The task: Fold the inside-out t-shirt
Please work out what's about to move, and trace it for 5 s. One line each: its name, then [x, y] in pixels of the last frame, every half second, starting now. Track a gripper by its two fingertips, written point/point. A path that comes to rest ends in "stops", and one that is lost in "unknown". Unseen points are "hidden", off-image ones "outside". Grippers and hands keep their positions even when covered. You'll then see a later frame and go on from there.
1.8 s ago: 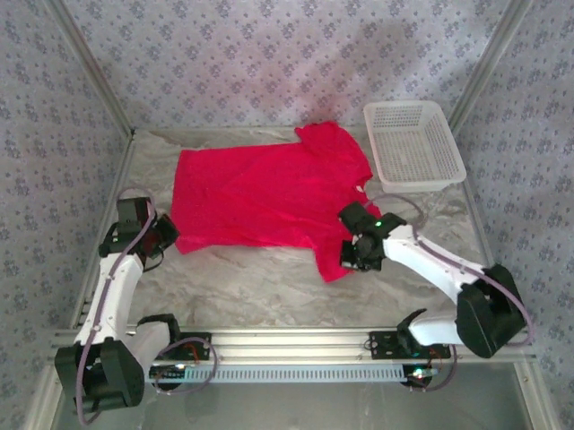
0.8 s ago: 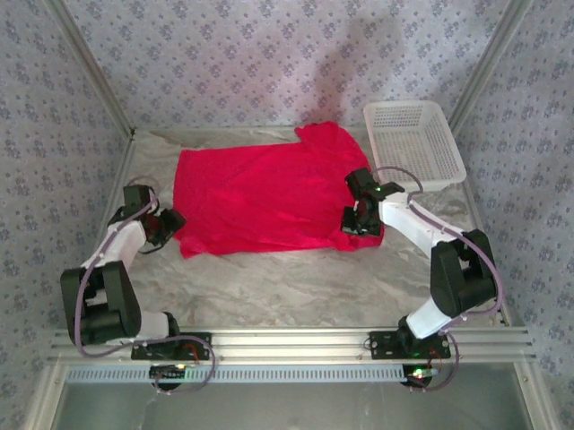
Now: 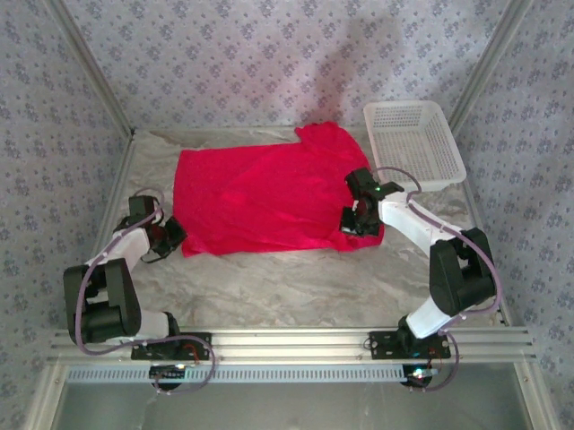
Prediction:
red t-shirt: [276, 195] [276, 195] [281, 176] [264, 147] [265, 143] [277, 179] [283, 226] [285, 223] [276, 224] [273, 224] [270, 225]
robot's left gripper: [183, 238]/[184, 238] [179, 231]/[179, 231] [170, 197]/[170, 197] [134, 118]/[134, 118] [56, 63]/[56, 63] [87, 73]/[87, 73] [164, 149]/[166, 147] [196, 187]/[207, 178] [184, 229]/[191, 217] [170, 231]/[178, 220] [209, 180]/[220, 173]
robot's right gripper: [349, 232]/[350, 233] [348, 232]/[349, 232] [361, 190]/[362, 191] [385, 102]/[385, 102] [427, 75]/[428, 75] [418, 71]/[419, 72] [344, 126]/[346, 127] [328, 163]/[341, 169] [333, 238]/[347, 242] [345, 267]/[362, 271] [319, 178]/[330, 182]

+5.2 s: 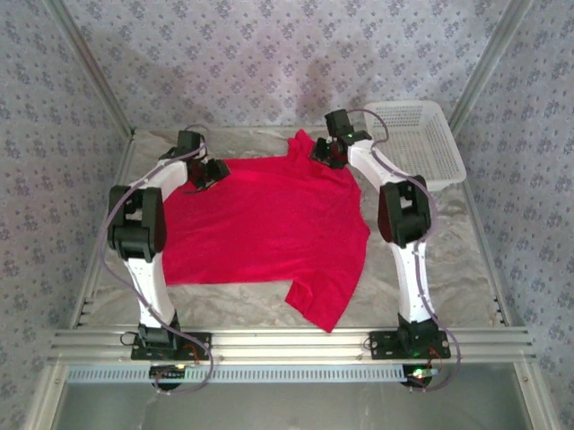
red t-shirt: [269, 225] [266, 236] [263, 248] [263, 250] [263, 250] [265, 244] [266, 242] [264, 237] [265, 230] [266, 223] [269, 213]
robot's left gripper: [216, 181]/[226, 174] [203, 199]/[211, 191] [203, 214]/[211, 206] [208, 214]/[216, 206] [208, 214]/[216, 207] [209, 214]/[216, 207] [207, 216]/[215, 208] [191, 203]/[199, 194] [188, 198]/[196, 189] [195, 195]/[203, 187] [197, 167]/[206, 158]
robot's right gripper: [315, 156]/[323, 160] [332, 165]/[333, 166] [351, 201]/[355, 203] [296, 172]/[312, 177] [298, 179]/[298, 180] [274, 142]/[281, 146] [292, 155]/[305, 161] [303, 154]/[315, 161] [337, 148]/[349, 156] [306, 172]/[319, 178] [317, 154]/[328, 162]

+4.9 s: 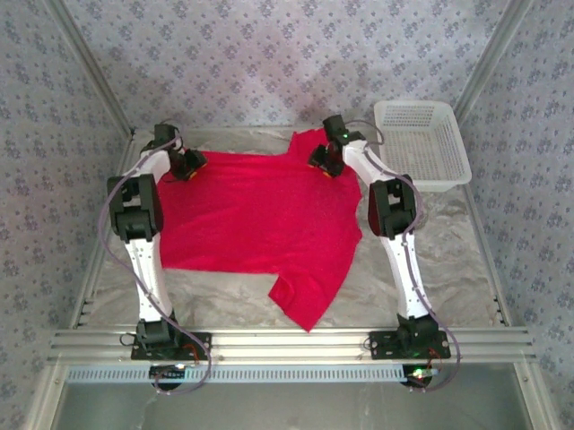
red t-shirt: [267, 217] [275, 198] [273, 198] [274, 200] [277, 205] [278, 206] [278, 206] [278, 206] [274, 206] [272, 208] [272, 211]
robot's left gripper: [195, 173]/[204, 165] [197, 163]/[209, 154] [180, 213]/[190, 201] [168, 236]/[175, 223] [161, 247]/[168, 234] [159, 263]/[164, 253] [165, 269]/[166, 266] [166, 262]/[166, 262] [156, 247]/[156, 247] [148, 254]/[148, 254] [158, 238]/[158, 238]
robot's right gripper: [314, 165]/[326, 172] [327, 148]/[339, 157] [314, 196]/[330, 201] [324, 259]/[342, 265] [342, 262]/[361, 267] [340, 283]/[359, 286] [339, 292]/[358, 295] [340, 302]/[353, 304] [349, 283]/[349, 284] [374, 287]/[374, 287] [365, 238]/[366, 238]

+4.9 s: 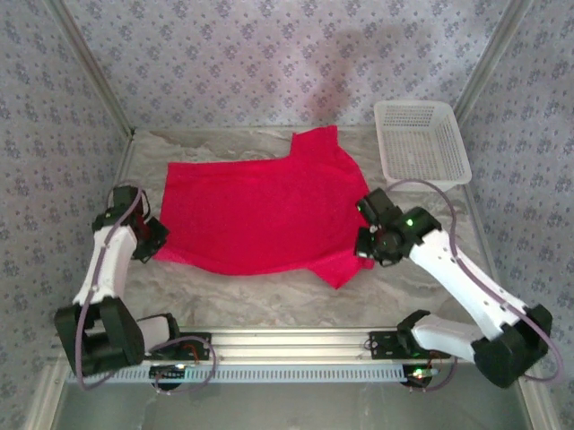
red t-shirt: [272, 212] [271, 204] [271, 200] [271, 200] [269, 201] [269, 209] stops
robot's left gripper: [159, 245]/[159, 245] [161, 222]/[161, 222] [162, 215]/[167, 212] [192, 220]/[201, 213] [176, 240]/[183, 232] [172, 242]/[179, 234] [178, 234]/[187, 228] stops
robot's right gripper: [366, 251]/[367, 252] [357, 201]/[357, 201] [349, 185]/[354, 186] [354, 226]/[355, 226] [354, 238]/[354, 238] [366, 257]/[367, 257] [332, 246]/[345, 248] [315, 244]/[328, 245] [322, 232]/[323, 232] [305, 195]/[316, 193] [330, 247]/[335, 248]

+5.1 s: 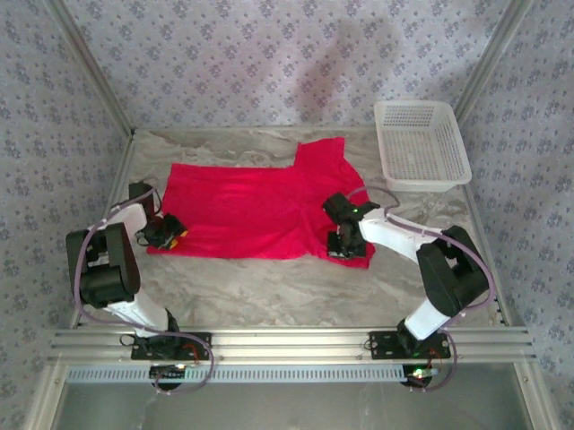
red t-shirt: [269, 210] [267, 219] [267, 219] [267, 219] [267, 219] [267, 219] [267, 219] [267, 219] [269, 226] [270, 233] [270, 233]
robot's left gripper: [177, 241]/[184, 234] [167, 250]/[174, 243] [174, 232]/[183, 227] [194, 217]/[204, 213] [191, 223]/[200, 219] [191, 223]/[200, 219] [193, 228]/[203, 223] [179, 235]/[184, 227] [178, 250]/[183, 241] [165, 185]/[172, 177] [167, 178]/[175, 170]
robot's right gripper: [338, 255]/[340, 256] [364, 276]/[365, 276] [346, 237]/[358, 239] [302, 212]/[316, 212] [302, 220]/[304, 219] [291, 213]/[294, 212] [305, 220]/[319, 217] [330, 244]/[343, 246] [339, 258]/[353, 260] [323, 165]/[337, 167] [331, 157]/[345, 159]

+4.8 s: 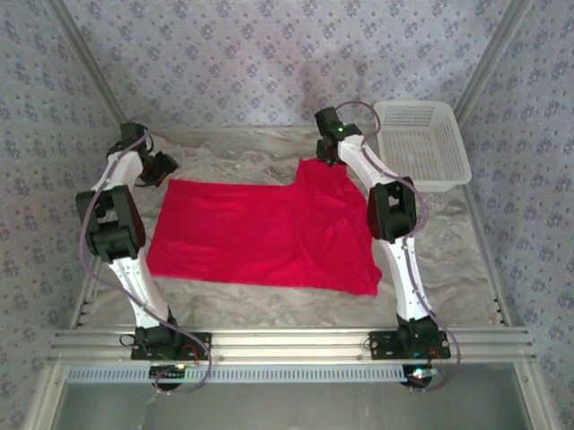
robot's left gripper: [166, 177]/[174, 170] [173, 181]/[181, 174] [178, 179]/[178, 179] [176, 170]/[176, 170] [171, 170]/[171, 170] [160, 190]/[160, 190] [159, 221]/[159, 221] [158, 241]/[166, 232] [163, 216]/[173, 207] [165, 220]/[174, 211] [165, 221]/[175, 212]
robot's right gripper: [326, 156]/[339, 158] [339, 155]/[355, 158] [340, 153]/[344, 155] [340, 139]/[341, 139] [343, 140]/[344, 140] [356, 176]/[357, 176] [365, 218]/[365, 218] [363, 238]/[370, 241] [327, 212]/[343, 212] [323, 215]/[324, 214] [317, 235]/[317, 235]

